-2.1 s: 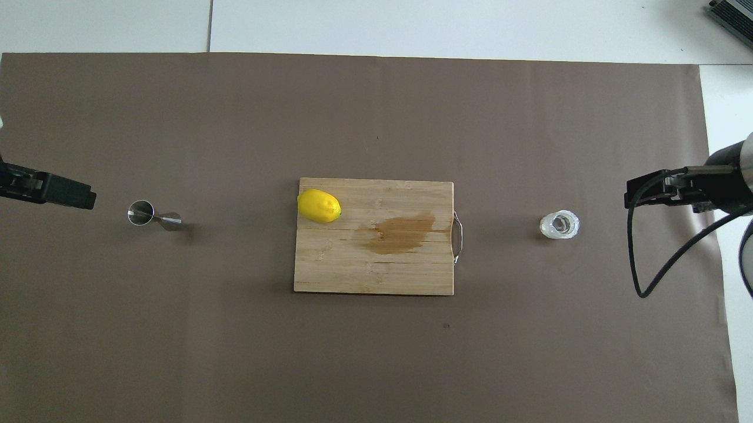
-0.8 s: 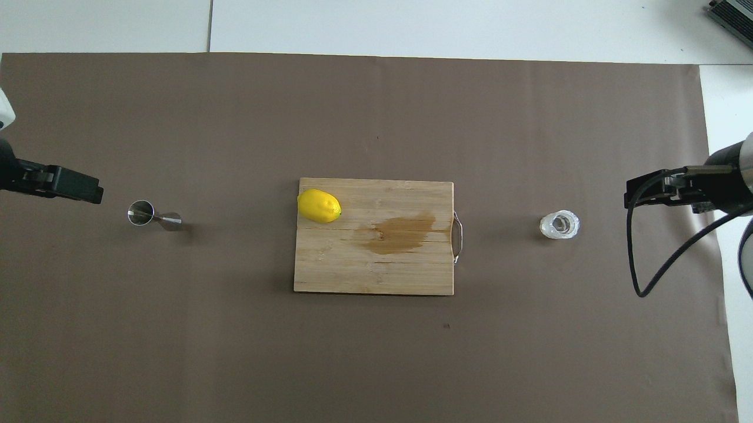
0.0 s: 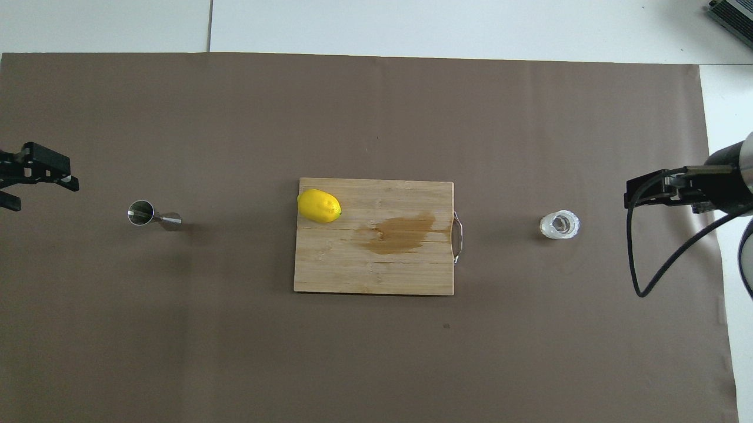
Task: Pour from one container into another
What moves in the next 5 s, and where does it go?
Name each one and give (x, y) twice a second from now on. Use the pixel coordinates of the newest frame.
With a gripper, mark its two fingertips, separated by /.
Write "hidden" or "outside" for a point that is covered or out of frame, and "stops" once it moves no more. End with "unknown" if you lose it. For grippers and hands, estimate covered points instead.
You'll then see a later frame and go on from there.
robot's left gripper: (70, 184)/(15, 203) (48, 183)/(12, 222) (71, 176)/(58, 226) (90, 189)/(87, 235) (109, 193)/(109, 237) (123, 197)/(125, 240) (131, 194)/(135, 236) (135, 189)/(140, 232) (142, 192)/(148, 235) stops

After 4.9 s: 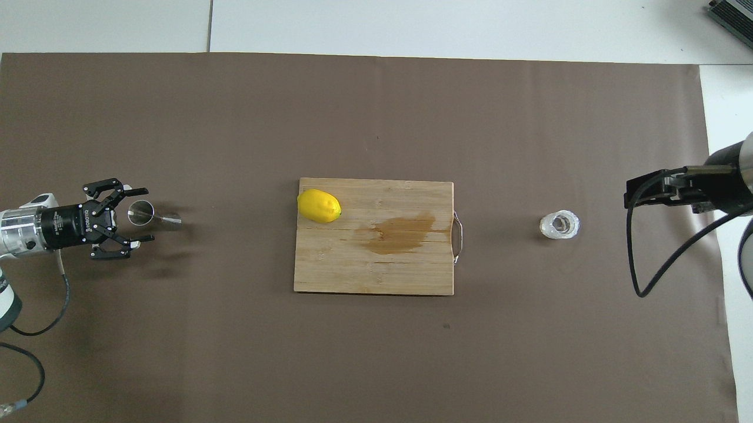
steel jigger: (154, 216) (154, 216) (154, 216) (154, 216) (154, 216) (148, 214) (138, 213) (137, 210) (149, 198) (203, 184) (271, 182)
robot's left gripper: (144, 191)/(150, 234) (146, 192)/(153, 233) (149, 192)/(155, 229) (150, 194)/(156, 227) (152, 195)/(156, 225) (154, 199)/(157, 220) (155, 203)/(156, 208) (156, 200)/(157, 206) (167, 186)/(168, 190) (212, 169)/(213, 174) (296, 164)/(298, 169)

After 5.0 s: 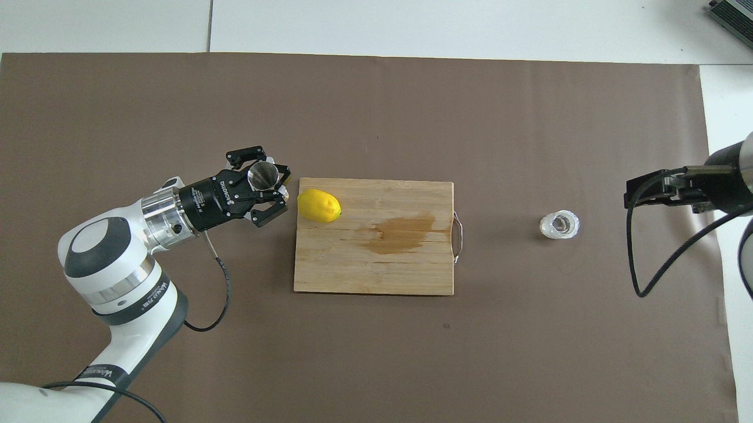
steel jigger: (267, 181) (338, 201) (356, 212) (376, 226) (388, 232) stops
robot's left gripper: (292, 164)/(294, 168) (361, 180)/(364, 185) (377, 191)/(379, 195) (398, 208)/(400, 212) (408, 215)/(410, 219) (407, 215)/(411, 222) (402, 210)/(414, 228) (399, 207)/(412, 227) (390, 202)/(413, 235) (385, 200)/(410, 238) (376, 199)/(401, 235)

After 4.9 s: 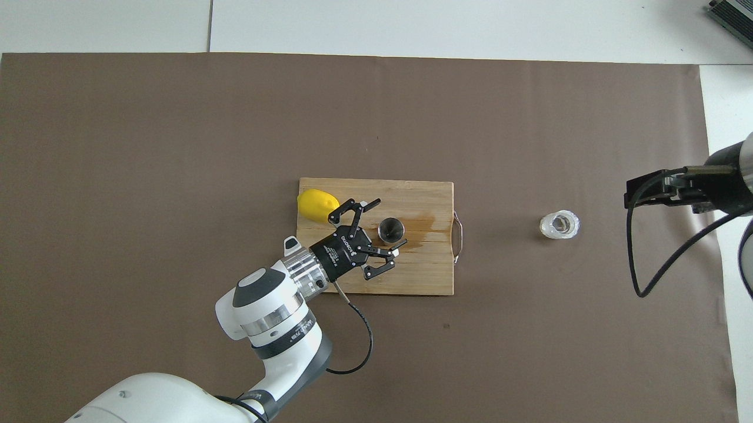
robot's left gripper: (379, 200)/(403, 236) (373, 200)/(397, 238) (359, 198)/(378, 238) (338, 193)/(354, 234) (303, 191)/(309, 237) (231, 174)/(226, 223) (182, 143)/(165, 193) (153, 124)/(122, 168) (129, 114)/(79, 141) (99, 132)/(40, 133) (105, 164)/(43, 160)
robot's right gripper: (694, 204)/(629, 200) (694, 204)/(629, 200) (693, 204)/(628, 200) (691, 201)/(627, 202) (678, 198)/(620, 213) (660, 199)/(622, 232) (634, 202)/(613, 243) (611, 206)/(603, 249) (597, 199)/(591, 241) (582, 209)/(579, 249) (565, 209)/(563, 248)

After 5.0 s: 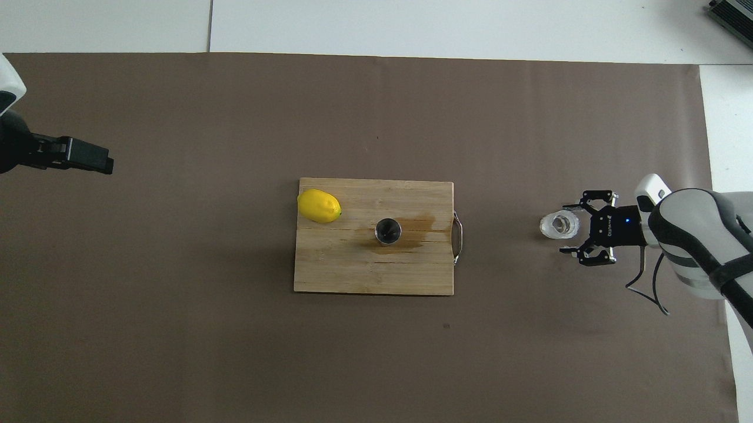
small clear glass: (559, 224) (559, 224) (559, 227) (555, 224) (538, 210) (500, 196) (454, 195) (422, 204) (412, 207) hidden hidden
robot's left gripper: (104, 165)/(42, 161) (96, 183)/(28, 174) (76, 189)/(5, 182) (77, 179)/(6, 172) stops
robot's right gripper: (564, 209)/(562, 248) (560, 209)/(558, 248) (554, 214)/(552, 243) (551, 216)/(550, 237) (534, 199)/(532, 221) (497, 186)/(494, 209) (457, 184)/(453, 208) (426, 195)/(422, 219) (420, 195)/(416, 220) (420, 199)/(418, 224) (420, 197)/(422, 222)

